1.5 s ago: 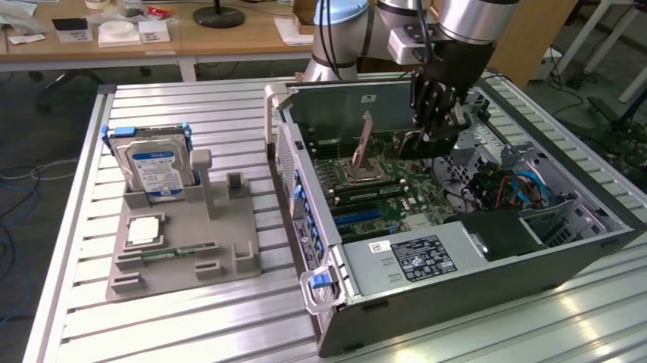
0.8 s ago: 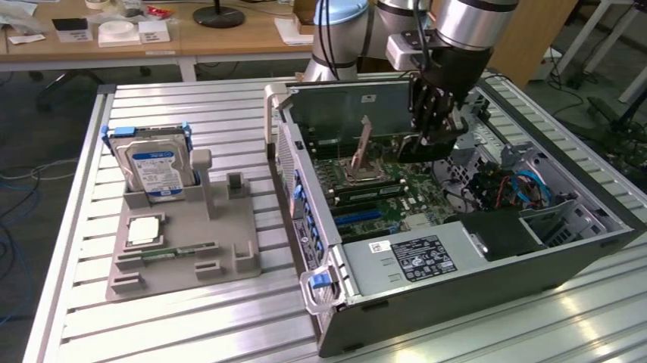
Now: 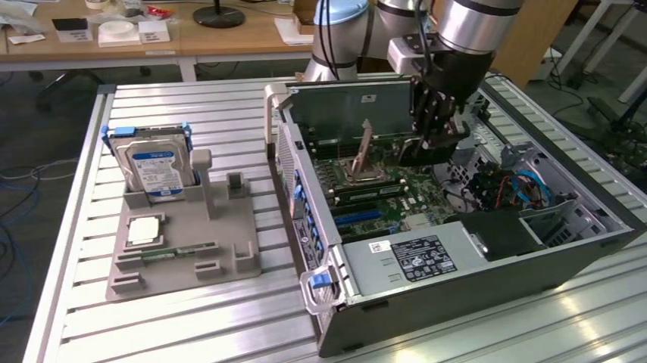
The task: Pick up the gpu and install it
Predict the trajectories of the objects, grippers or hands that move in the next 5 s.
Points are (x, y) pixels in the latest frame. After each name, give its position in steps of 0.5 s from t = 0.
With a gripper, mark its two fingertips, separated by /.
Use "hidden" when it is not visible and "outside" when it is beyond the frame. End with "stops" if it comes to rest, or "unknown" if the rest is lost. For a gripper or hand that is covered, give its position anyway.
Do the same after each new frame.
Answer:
graphics card: (404, 148) (403, 152) (401, 155) (399, 159) (397, 162) (395, 164) (393, 166) (393, 170) (393, 172) stops
gripper: (415, 146)/(419, 154) (413, 150)/(417, 158) (412, 152)/(417, 160) (410, 156)/(414, 164) (408, 157)/(412, 165) (406, 160)/(410, 168) (405, 161)/(409, 169) (406, 165)/(410, 173) (404, 168)/(408, 176) stops

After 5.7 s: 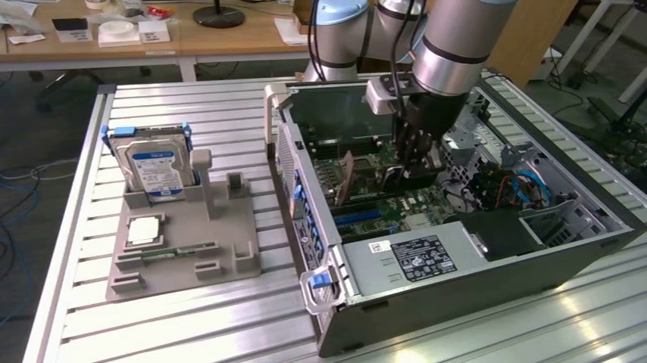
graphics card: (386, 178) (384, 179) (382, 180) (379, 182) (377, 184) (375, 185) (373, 185) (373, 186) (372, 187) stops
gripper: (398, 173)/(402, 181) (397, 174)/(401, 182) (393, 175)/(397, 183) (391, 176)/(395, 184) (389, 179)/(392, 187) (387, 180)/(391, 188) (386, 181)/(389, 189) (385, 181)/(389, 189) (384, 182)/(388, 190) stops

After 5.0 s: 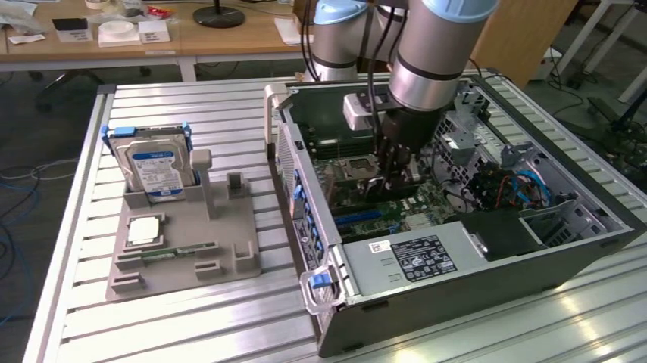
graphics card: (368, 189) (367, 189) (366, 190) (365, 190) (364, 191) (363, 191) (362, 192) (360, 193) stops
gripper: (380, 184)/(384, 192) (379, 184)/(383, 193) (379, 185)/(383, 194) (377, 186)/(381, 194) (376, 187)/(379, 195) (376, 188)/(379, 196) (374, 189)/(378, 197) (373, 189)/(377, 197) stops

